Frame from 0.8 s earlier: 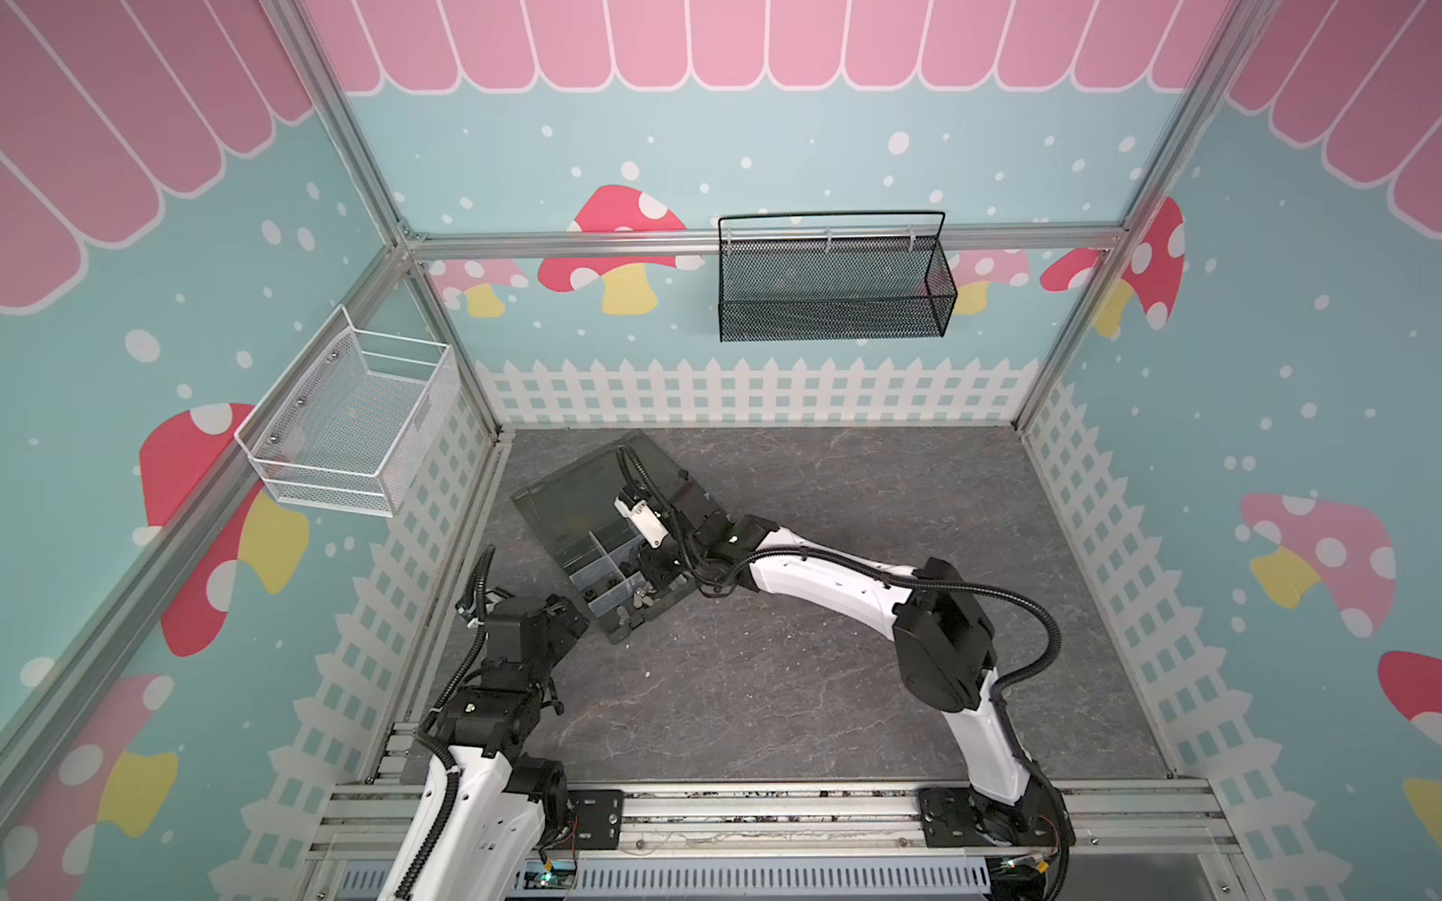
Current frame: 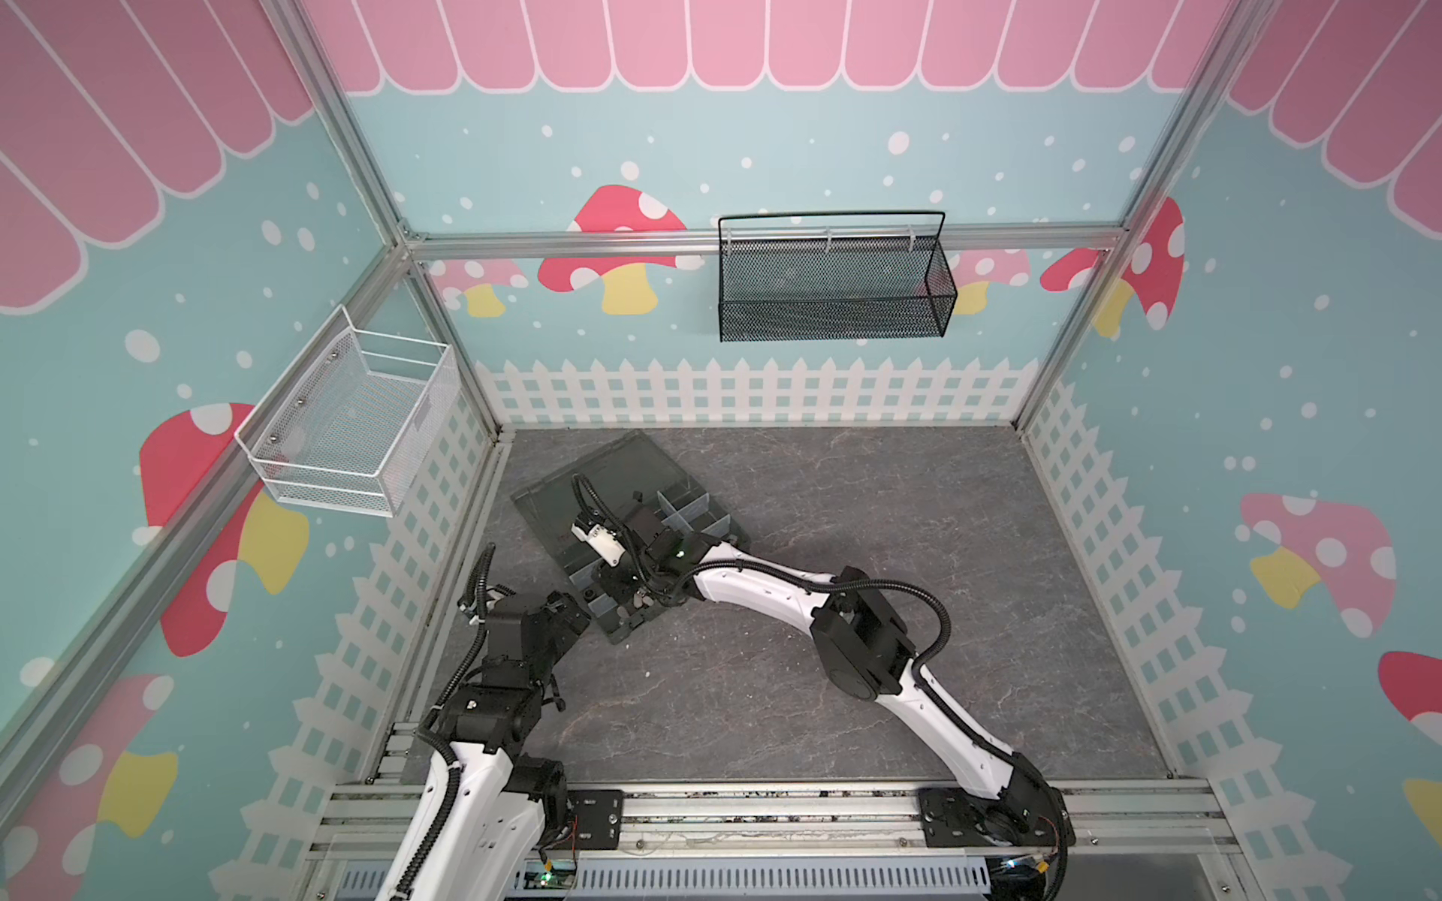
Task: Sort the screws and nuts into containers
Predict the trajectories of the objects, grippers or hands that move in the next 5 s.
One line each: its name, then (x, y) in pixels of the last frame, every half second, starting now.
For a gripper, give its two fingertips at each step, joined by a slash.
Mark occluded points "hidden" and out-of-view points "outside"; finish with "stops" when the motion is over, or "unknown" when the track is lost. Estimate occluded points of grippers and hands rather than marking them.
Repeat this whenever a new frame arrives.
left gripper: (586, 622)/(568, 599) (586, 622)/(568, 599) (586, 622)/(568, 599) (580, 622)/(560, 597) (579, 611)/(556, 581) (581, 597)/(555, 563) (583, 589)/(562, 552) (592, 582)/(580, 544) (600, 572)/(592, 536) (607, 565)/(600, 531) (612, 567)/(605, 535)
right gripper: (604, 595)/(613, 588) (590, 597)/(606, 581) (631, 597)/(638, 577) (700, 593)/(694, 567) (804, 583)/(801, 552) (895, 583)/(902, 548) (934, 598)/(953, 557) (950, 591)/(970, 550) (948, 589)/(964, 546) (934, 588)/(943, 545) (924, 588)/(925, 542)

